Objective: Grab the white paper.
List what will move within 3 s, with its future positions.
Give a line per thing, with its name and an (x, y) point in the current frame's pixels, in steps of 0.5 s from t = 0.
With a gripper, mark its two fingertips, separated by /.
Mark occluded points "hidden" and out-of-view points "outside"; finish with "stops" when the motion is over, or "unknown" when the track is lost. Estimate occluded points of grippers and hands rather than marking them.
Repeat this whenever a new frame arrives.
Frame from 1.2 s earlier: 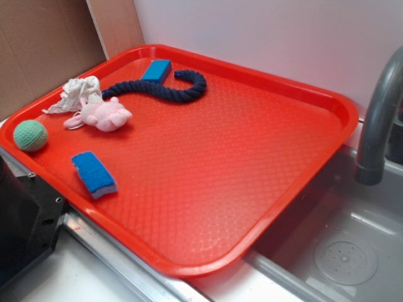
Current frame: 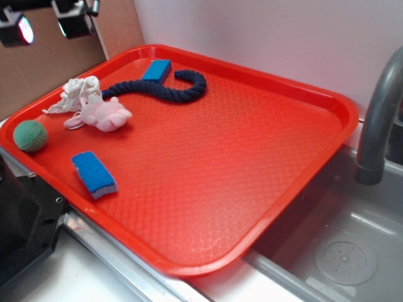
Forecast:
crumpled white paper: (77, 96) (75, 97) (72, 98) (70, 94) (67, 73) (88, 46) (101, 30)
black robot gripper: (26, 45)/(69, 38) (38, 65)/(76, 58) (49, 85)/(83, 78) (58, 94)/(85, 88) (55, 59)/(65, 60) (80, 30)/(91, 31) (94, 13)/(106, 14)

